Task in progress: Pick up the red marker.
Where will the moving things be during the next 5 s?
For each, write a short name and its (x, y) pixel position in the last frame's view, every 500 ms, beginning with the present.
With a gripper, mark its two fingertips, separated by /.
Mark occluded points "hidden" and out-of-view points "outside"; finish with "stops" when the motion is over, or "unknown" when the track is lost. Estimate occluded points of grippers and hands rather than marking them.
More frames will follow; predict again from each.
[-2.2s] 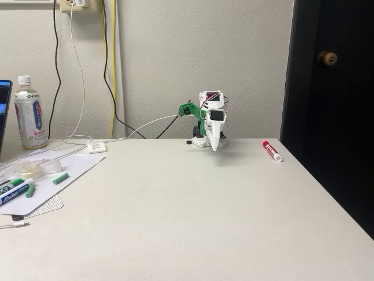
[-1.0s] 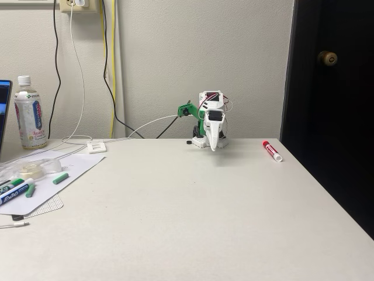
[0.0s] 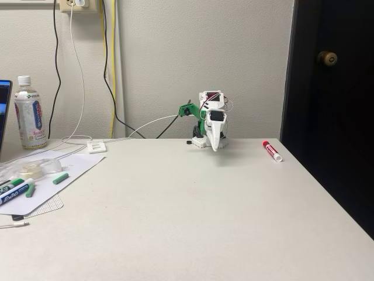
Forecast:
white robot gripper: (214, 151)/(215, 150) (217, 138)/(218, 137) (227, 112)/(228, 110) (240, 93)/(241, 91) (252, 77)/(254, 75) (258, 88)/(260, 86) (265, 100)/(268, 98) (262, 114)/(265, 112) (261, 122)/(268, 121) (261, 130)/(274, 129) (263, 137)/(283, 134)

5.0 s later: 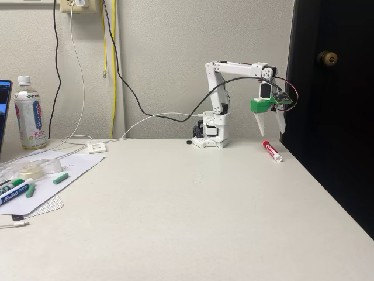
red marker: (272, 151) (272, 151) (272, 151) (272, 151) (272, 151) (272, 151) (272, 151) (268, 148) (264, 146) (264, 146) (266, 150)
white robot gripper: (263, 136)/(283, 133) (261, 140)/(282, 139) (261, 145)/(282, 143) (261, 150)/(282, 147) (263, 153)/(282, 150) (266, 155)/(281, 152) (269, 157)/(280, 155) (266, 157)/(274, 155) (264, 157)/(268, 156) (264, 157)/(268, 156) (264, 157)/(276, 156)

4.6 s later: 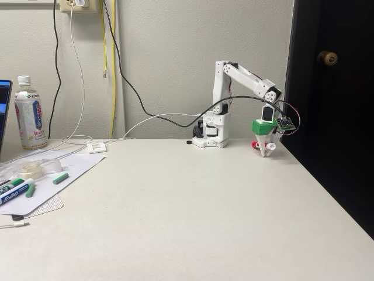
red marker: (264, 146) (266, 152) (268, 152) (265, 152) (266, 148) (269, 140) (271, 122) (274, 104) (265, 91) (250, 83) (238, 84)
white robot gripper: (264, 157)/(268, 156) (264, 157)/(278, 156) (265, 157)/(279, 156) (264, 156)/(273, 154) (266, 152)/(275, 150) (268, 144)/(277, 142) (267, 125)/(275, 122) (265, 106)/(274, 101) (254, 94)/(261, 88) (237, 86)/(240, 79) (224, 87)/(225, 80)

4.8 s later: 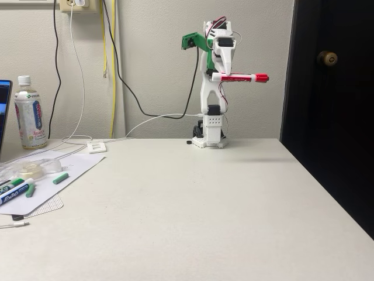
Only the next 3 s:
red marker: (240, 78) (234, 93) (228, 109) (225, 122) (226, 135) stops
white robot gripper: (227, 81)/(228, 74) (220, 96)/(221, 89) (214, 111)/(215, 105) (212, 125)/(213, 119) (214, 137)/(214, 132) stops

